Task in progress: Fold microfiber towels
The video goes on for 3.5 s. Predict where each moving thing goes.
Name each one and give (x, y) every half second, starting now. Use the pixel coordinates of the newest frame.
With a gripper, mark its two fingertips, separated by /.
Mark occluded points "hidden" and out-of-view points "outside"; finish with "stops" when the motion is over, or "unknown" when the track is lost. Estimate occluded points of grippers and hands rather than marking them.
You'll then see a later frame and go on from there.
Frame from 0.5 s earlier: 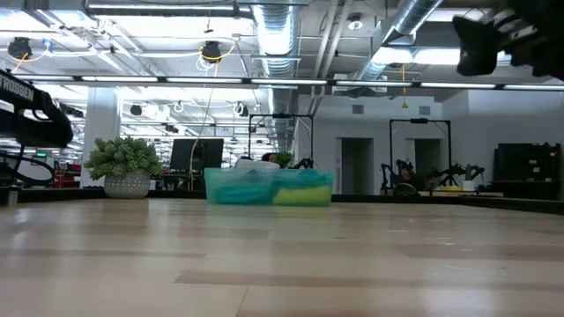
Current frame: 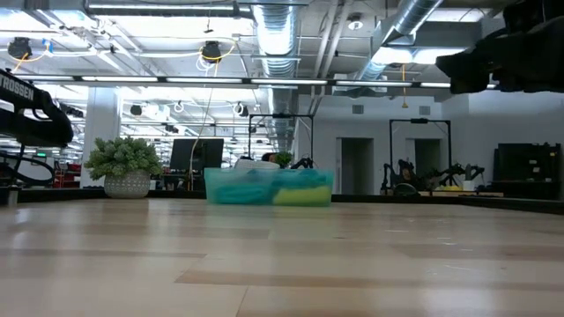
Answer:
robot's right gripper: (477, 47)/(433, 63) (480, 69)/(435, 82) stops

